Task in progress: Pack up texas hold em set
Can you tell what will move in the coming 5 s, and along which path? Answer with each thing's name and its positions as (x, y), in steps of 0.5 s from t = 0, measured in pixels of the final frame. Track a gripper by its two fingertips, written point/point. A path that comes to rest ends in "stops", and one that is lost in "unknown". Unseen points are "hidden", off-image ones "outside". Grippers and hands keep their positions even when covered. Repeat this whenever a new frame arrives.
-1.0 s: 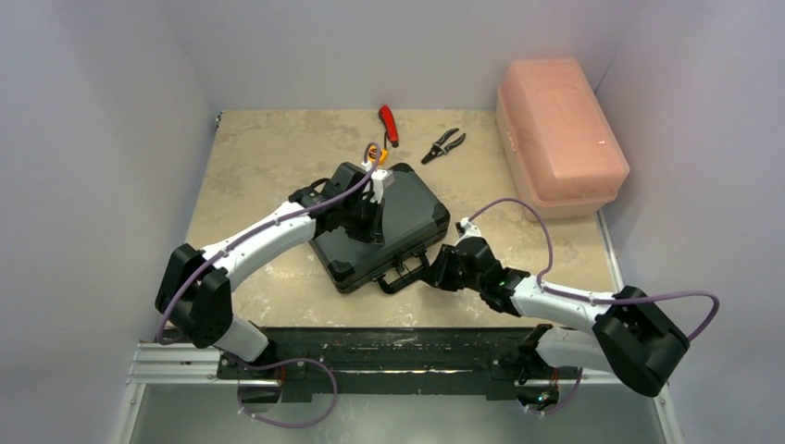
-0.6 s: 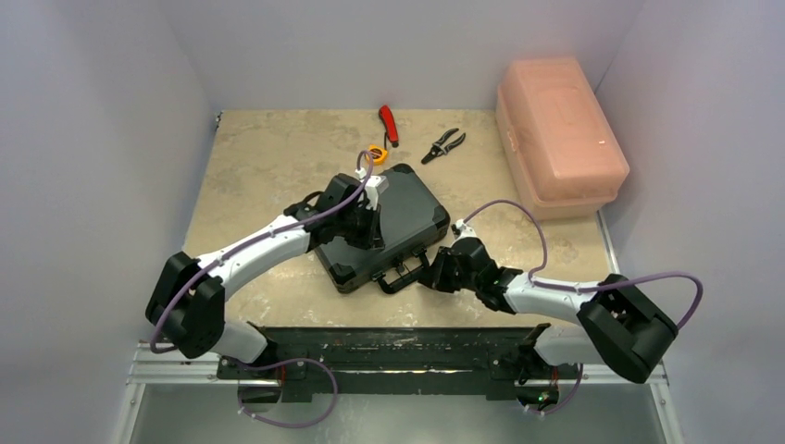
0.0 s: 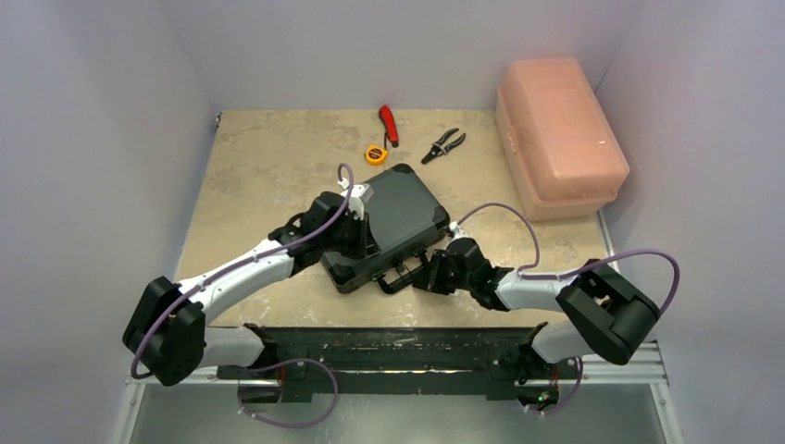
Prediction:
robot's left gripper: (378, 253)/(378, 253) (376, 254)/(376, 254) (376, 254)/(376, 254) (376, 254)/(376, 254) (376, 254)/(376, 254) (376, 255)/(376, 255) (376, 255)/(376, 255) (376, 255)/(376, 255) (376, 255)/(376, 255) (369, 256)/(371, 257) (351, 263)/(360, 265)
robot's right gripper: (414, 285)/(415, 285) (411, 282)/(411, 282) (405, 274)/(406, 274) (396, 265)/(397, 265) (397, 265)/(397, 265) (401, 271)/(401, 271) (402, 271)/(402, 271) (403, 271)/(403, 271) (402, 272)/(402, 272) (411, 265)/(411, 265) (425, 256)/(425, 256)

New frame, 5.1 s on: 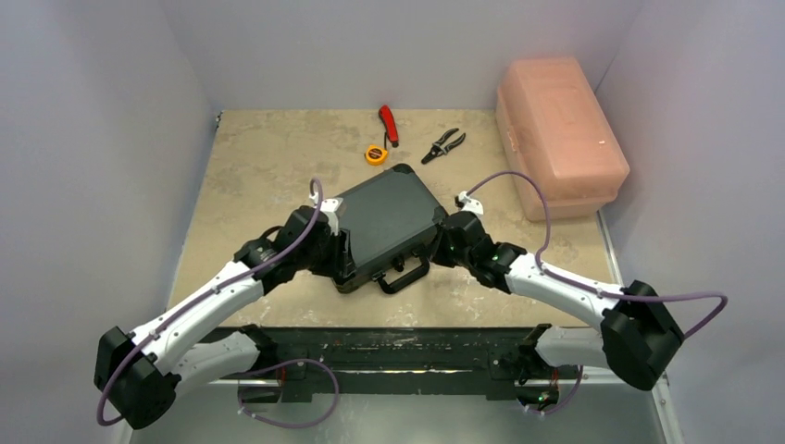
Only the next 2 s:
robot's left gripper: (342, 265)/(355, 267) (314, 255)/(340, 259) (286, 255)/(316, 257) (257, 249)/(291, 250) (243, 253)/(278, 254)
robot's right gripper: (425, 251)/(426, 251) (411, 229)/(431, 228) (407, 224)/(435, 214) (435, 220)/(464, 213) (456, 230)/(483, 228)

